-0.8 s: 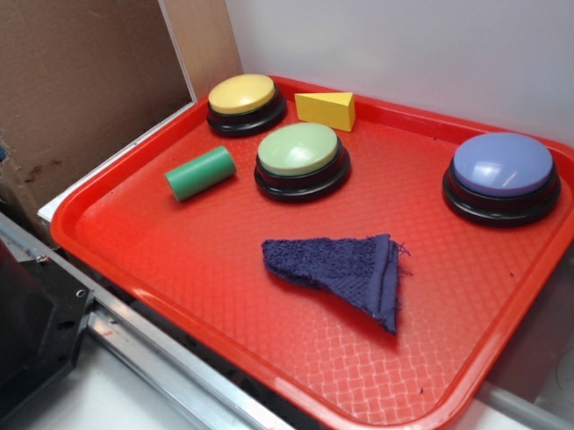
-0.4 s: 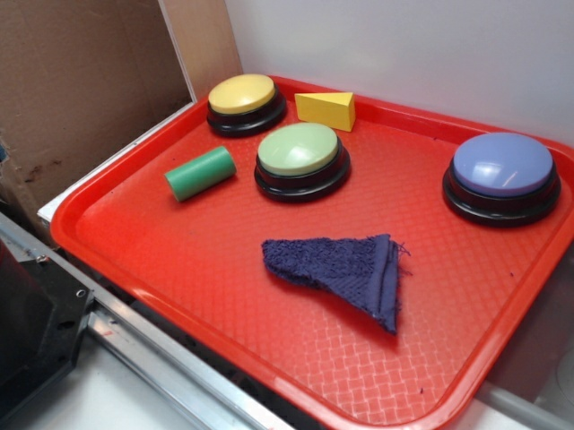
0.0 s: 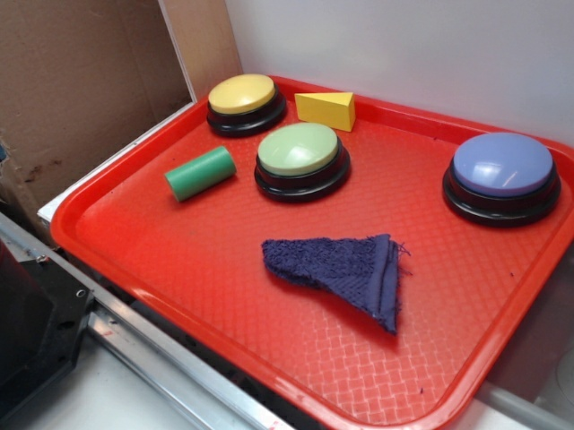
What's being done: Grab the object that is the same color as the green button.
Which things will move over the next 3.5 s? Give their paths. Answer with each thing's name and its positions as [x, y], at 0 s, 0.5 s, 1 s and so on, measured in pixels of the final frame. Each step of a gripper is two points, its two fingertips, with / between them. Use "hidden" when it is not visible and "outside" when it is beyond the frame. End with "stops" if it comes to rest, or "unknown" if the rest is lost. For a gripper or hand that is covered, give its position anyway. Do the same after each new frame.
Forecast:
green cylinder: [200, 174] [200, 174] [200, 174] [200, 174] [200, 174] [167, 131] [112, 59] [68, 1]
robot's right gripper: outside outside/[147, 9] [144, 98]/[177, 125] [178, 141]/[204, 173] [177, 162]/[203, 194] [181, 178]/[200, 201] [148, 94]/[181, 108] outside

